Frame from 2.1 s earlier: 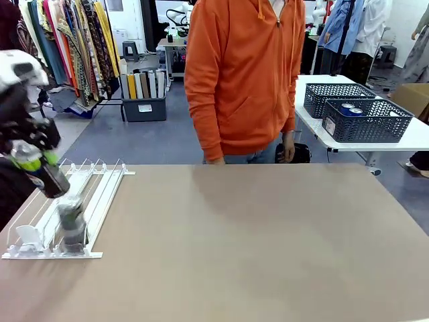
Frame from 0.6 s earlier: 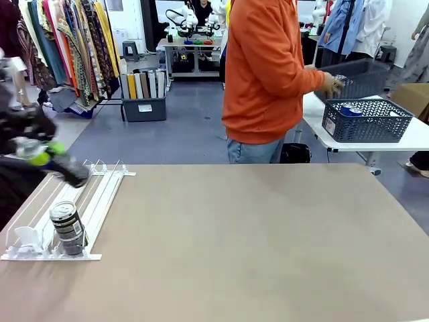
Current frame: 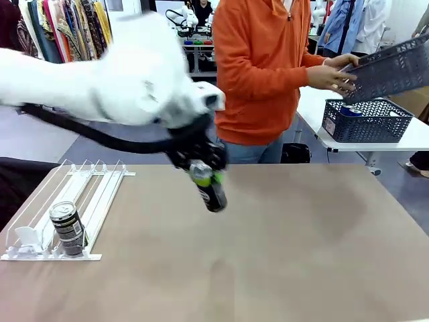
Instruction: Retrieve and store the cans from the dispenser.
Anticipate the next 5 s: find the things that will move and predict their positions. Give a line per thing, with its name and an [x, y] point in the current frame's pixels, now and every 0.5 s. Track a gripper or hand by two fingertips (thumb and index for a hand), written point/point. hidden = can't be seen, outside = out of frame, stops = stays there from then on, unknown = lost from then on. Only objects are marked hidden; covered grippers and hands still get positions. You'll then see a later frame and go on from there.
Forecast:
black and lime Pepsi can: [208, 187] [220, 206] [218, 210] [219, 212] [218, 213] [218, 213] [218, 213] [218, 213] [245, 189] [273, 166] [306, 163]
dark gray plastic basket: [389, 70] [350, 154] [334, 194] stops
hand on the left: [347, 73]/[357, 78] [295, 125]/[298, 140] [286, 149]/[284, 168] [263, 154]/[262, 171] [213, 168]/[209, 176] [216, 170]/[212, 177] [230, 150]/[228, 159] [223, 142]/[225, 158] [251, 139]/[252, 154] [279, 135]/[279, 150] [309, 147]/[319, 155]
hand on the right: [349, 63]/[359, 64] [335, 118]/[346, 122] [330, 147]/[341, 152] [319, 148]/[331, 152] [296, 154]/[299, 162] [296, 158]/[300, 164] [296, 157]/[300, 164] [284, 159]/[288, 166] outside outside [275, 159]/[278, 164]
robot's left gripper: [220, 181]/[199, 179] [232, 203]/[212, 197] [232, 208]/[212, 201] [235, 207]/[210, 199] [230, 178]/[198, 171] [125, 142]/[96, 152] outside outside outside outside [39, 162]/[10, 186]

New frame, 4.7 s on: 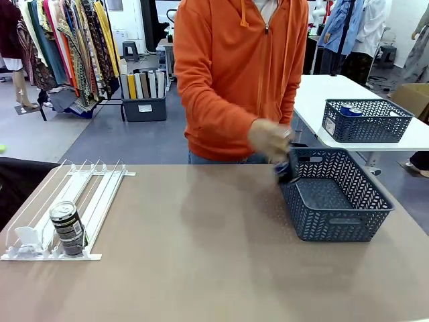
black and lime Pepsi can: [284, 157] [320, 167] stops
black can with white label: [69, 229] [69, 229] [69, 229] [69, 229] [69, 229] [69, 229] [70, 229] [71, 229] [69, 227] [48, 189] [31, 180]
hand on the left: [290, 134]/[290, 149] [322, 156]/[338, 160] [315, 147]/[326, 143] [239, 158]/[240, 162] [214, 163]/[210, 170] [211, 164]/[207, 170] [201, 164]/[197, 172] [186, 161]/[183, 167] [181, 158]/[181, 163] [182, 165]/[180, 172] [186, 169]/[182, 177]
hand on the right: outside [275, 159]/[278, 164] outside [297, 157]/[301, 164] [297, 157]/[301, 164] [292, 158]/[296, 164] [284, 158]/[288, 165] [276, 156]/[280, 162] [269, 154]/[271, 159] [265, 159]/[268, 165] [263, 161]/[267, 168]
robot's left gripper: [5, 151]/[0, 186] [52, 177]/[14, 192] [70, 194]/[32, 195] [69, 196]/[31, 197] [80, 207]/[44, 207] [82, 228]/[46, 228] [86, 226]/[51, 227] [83, 225]/[59, 226] [82, 225]/[58, 226] [64, 187]/[37, 190] [32, 159]/[7, 172]

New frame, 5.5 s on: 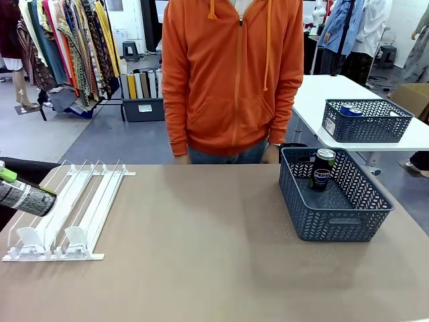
black can with white label: [20, 195] [50, 178] [174, 188] [186, 205] [190, 212] [190, 213] [190, 216] [190, 216] [208, 202] [281, 147] [294, 163]
hand on the left: [191, 170]/[187, 177] [192, 171]/[188, 178] [192, 171]/[188, 178] outside outside outside outside [203, 161]/[202, 169] [217, 184]/[209, 194] [281, 123]/[280, 138] [296, 138]/[293, 151]
robot's left gripper: [15, 180]/outside [60, 165]/[43, 182] [187, 183]/[167, 189] [198, 205]/[179, 199] [202, 213]/[183, 206] [205, 212]/[181, 203] [211, 194]/[180, 189] [161, 154]/[133, 164] [29, 125]/[29, 160] outside/[6, 171] outside

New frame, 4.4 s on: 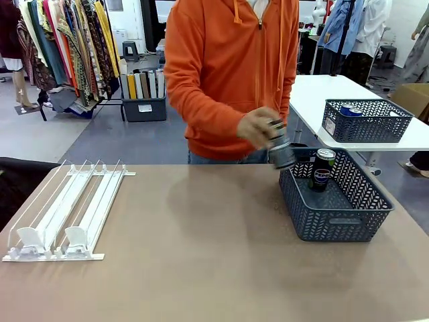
black and lime Pepsi can: [322, 170] [322, 170] [322, 170] [322, 170] [322, 170] [322, 170] [318, 152] [339, 91] hidden hidden hidden
black can with white label: [279, 144] [292, 160] [300, 170] [300, 170] [300, 170] [300, 170] [300, 154] [332, 94] hidden hidden hidden
dark gray plastic basket: [334, 195] [334, 195] [334, 195] [334, 195] [334, 195] [334, 195] [337, 174] [371, 97] [358, 98] [346, 99] [340, 100]
hand on the left: [278, 120]/[278, 135] [293, 135]/[290, 148] [275, 149]/[271, 159] [208, 160]/[204, 165] [238, 153]/[236, 161] [288, 150]/[284, 168] [290, 142]/[294, 159] [340, 85]/[349, 93] [336, 87]/[343, 94] [332, 88]/[336, 95] [295, 116]/[296, 123]
hand on the right: outside outside outside [295, 158]/[299, 164] [307, 149]/[312, 155] [333, 145]/[340, 154] [316, 130]/[328, 133] [323, 73]/[332, 73] outside outside outside

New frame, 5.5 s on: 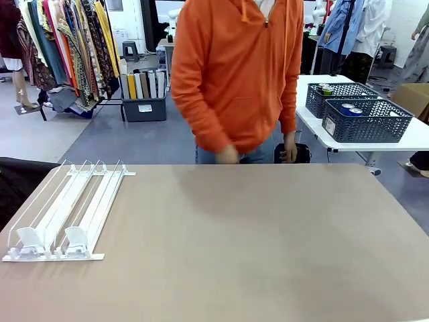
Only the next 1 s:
hand on the left: [237, 161]/[233, 169] [201, 166]/[197, 173] [211, 162]/[207, 169]
hand on the right: [283, 156]/[288, 162] [282, 164]/[287, 171] [291, 168]/[295, 176]

